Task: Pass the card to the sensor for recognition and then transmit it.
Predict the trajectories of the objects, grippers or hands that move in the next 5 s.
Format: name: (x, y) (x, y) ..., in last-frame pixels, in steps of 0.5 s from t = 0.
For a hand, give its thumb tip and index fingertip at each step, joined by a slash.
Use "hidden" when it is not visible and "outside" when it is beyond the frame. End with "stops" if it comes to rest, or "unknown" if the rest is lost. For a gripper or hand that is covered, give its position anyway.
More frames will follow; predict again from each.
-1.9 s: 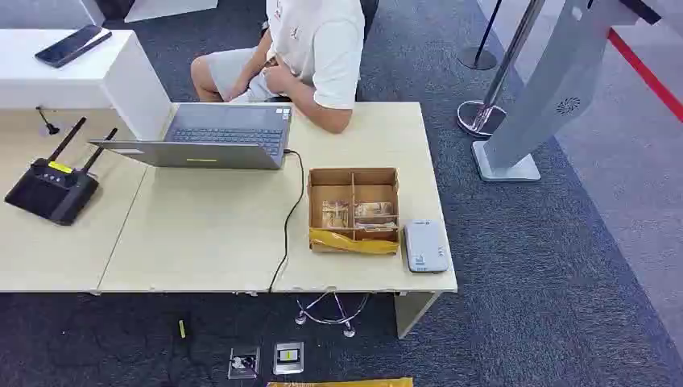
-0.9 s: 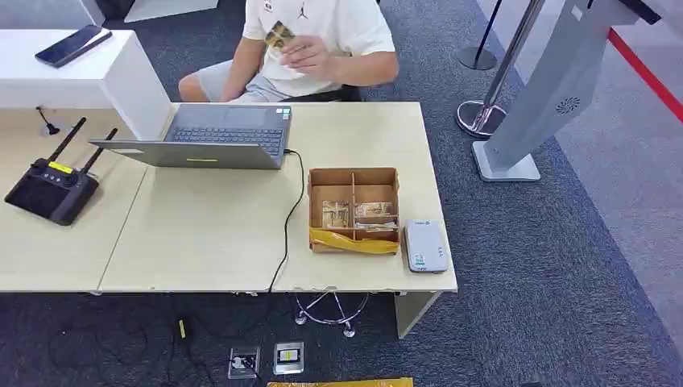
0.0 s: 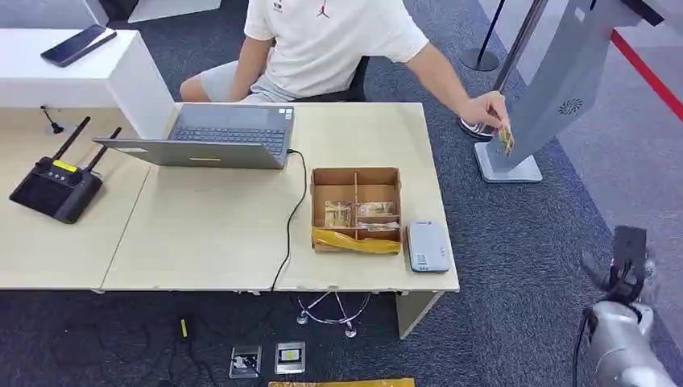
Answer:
gold printed card: (506, 137) (452, 99) (463, 115) (458, 119) (460, 129) (460, 144) (468, 196) (462, 219) (453, 232) (444, 238) (438, 245)
right robot hand: (584, 254)/(644, 246) (576, 160)/(611, 89) (486, 135)/(513, 72) (473, 129)/(484, 93) (464, 133)/(455, 120) (463, 149)/(452, 136) (470, 202)/(463, 188) (463, 223)/(456, 210) (454, 236)/(445, 224) (446, 243)/(436, 232) (439, 250)/(431, 238)
human hand on the right: (498, 125)/(508, 124) (445, 83)/(449, 80) (440, 104)/(449, 103) (438, 113)/(447, 113) (417, 115)/(425, 118) (382, 148)/(391, 156) (375, 156)/(381, 164) stops

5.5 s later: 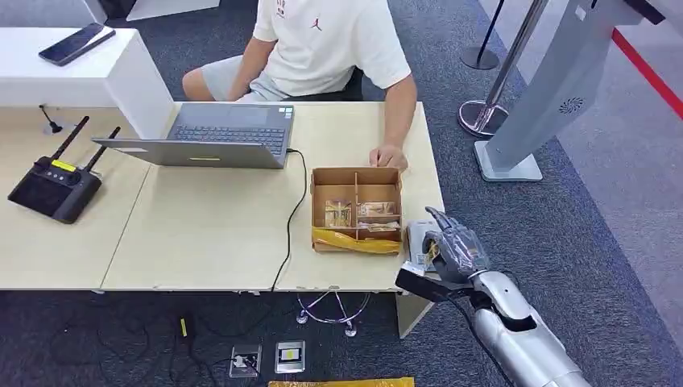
gold printed card: (432, 252) (436, 233) (439, 214) (452, 158) (441, 126) (374, 130) (347, 138) hidden hidden hidden hidden
right robot hand: (433, 257)/(425, 245) (437, 238)/(428, 226) (440, 220)/(432, 208) (454, 163)/(444, 150) (445, 133)/(434, 116) (418, 146)/(417, 98) (420, 164)/(422, 103) (459, 192)/(465, 144) (471, 224)/(477, 180) (444, 239)/(447, 193) (415, 236)/(419, 190)
human hand on the right: (372, 159)/(380, 167) (372, 159)/(379, 167) (371, 159)/(379, 167) (424, 134)/(422, 156) (432, 125)/(434, 115) (382, 121)/(383, 125) (342, 144)/(337, 153) (334, 154)/(330, 165) stops

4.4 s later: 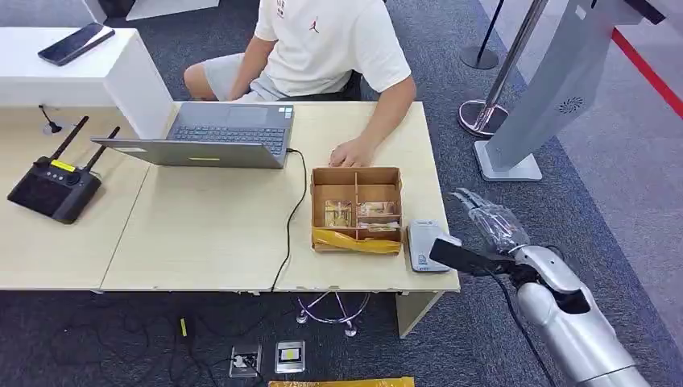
gold printed card: (378, 226) (378, 226) (378, 226) (378, 226) (378, 226) (379, 222) (388, 204) (396, 186) (423, 129) (415, 115) (404, 108)
right robot hand: (449, 239)/(452, 193) (421, 236)/(425, 191) (392, 233)/(397, 188) (374, 231)/(379, 187) (373, 232)/(378, 193) (377, 227)/(379, 206) (388, 209)/(387, 190) (399, 191)/(395, 173) (425, 134)/(418, 122) (415, 121)/(407, 105) (405, 118)/(397, 92)
human hand on the right: (334, 154)/(330, 165) (335, 154)/(331, 165) (336, 154)/(331, 165) (336, 154)/(332, 165) (335, 154)/(331, 165) (335, 154)/(331, 165) (335, 154)/(330, 164) (334, 154)/(330, 164) (334, 153)/(331, 163) (373, 121)/(378, 122) (394, 105)/(403, 106)

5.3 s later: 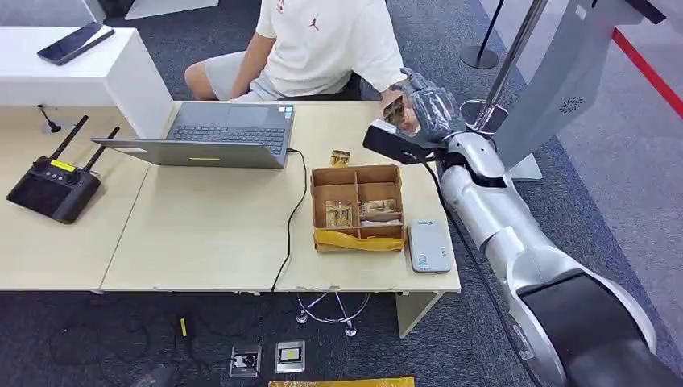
gold printed card: (396, 111) (419, 156) (383, 206) (377, 222) stops
right robot hand: (397, 124)/(392, 87) (477, 106)/(504, 25) outside outside outside outside outside outside outside outside outside
left robot hand: (181, 382)/(173, 366) (175, 385)/(166, 371) (186, 385)/(177, 373) (193, 385)/(185, 373) (199, 385)/(190, 371) (200, 385)/(191, 372) (202, 383)/(193, 368) (208, 375)/(198, 359) (213, 366)/(206, 347) (205, 342)/(195, 321) (171, 337)/(160, 314)
human hand on the right: (388, 111)/(400, 119) (414, 151)/(428, 151) (392, 194)/(397, 207) (376, 179)/(383, 188) (360, 124)/(372, 121) (334, 159)/(344, 165) (337, 165)/(344, 175) (323, 154)/(330, 161) (327, 141)/(334, 148) (343, 162)/(345, 168) (318, 146)/(315, 153)

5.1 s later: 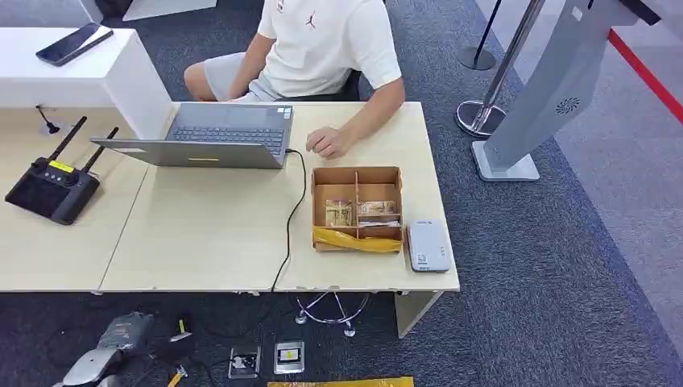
left robot hand: (163, 337)/(152, 313) (101, 360)/(91, 338) outside outside outside outside outside (235, 366)/(221, 350) (89, 384)/(75, 369) (43, 385)/(28, 376) outside
human hand on the right: (312, 141)/(307, 149) (302, 148)/(299, 158) (302, 148)/(299, 158) (302, 148)/(298, 159) (301, 149)/(298, 160) (301, 150)/(298, 160) (296, 113)/(292, 125) (291, 76)/(287, 90) stops
human hand on the left: (236, 98)/(222, 105) (235, 97)/(219, 104) (221, 99)/(202, 101) (225, 99)/(204, 101) (229, 99)/(206, 101) (234, 99)/(208, 101) (236, 97)/(217, 102) (239, 95)/(226, 103) stops

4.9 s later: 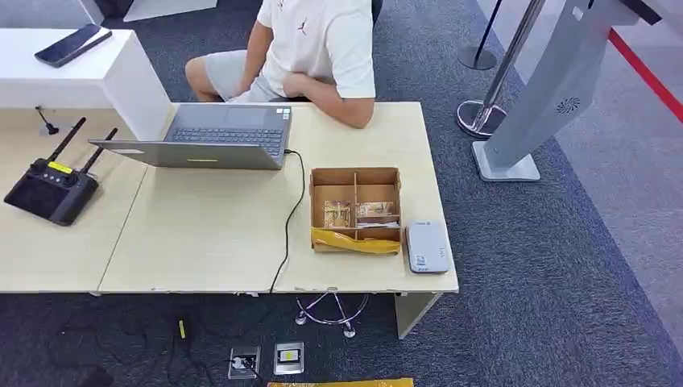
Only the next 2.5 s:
human hand on the right: (287, 77)/(284, 91) (287, 77)/(284, 91) (282, 75)/(280, 88) (271, 76)/(269, 86) (276, 75)/(275, 84) (275, 81)/(274, 91)

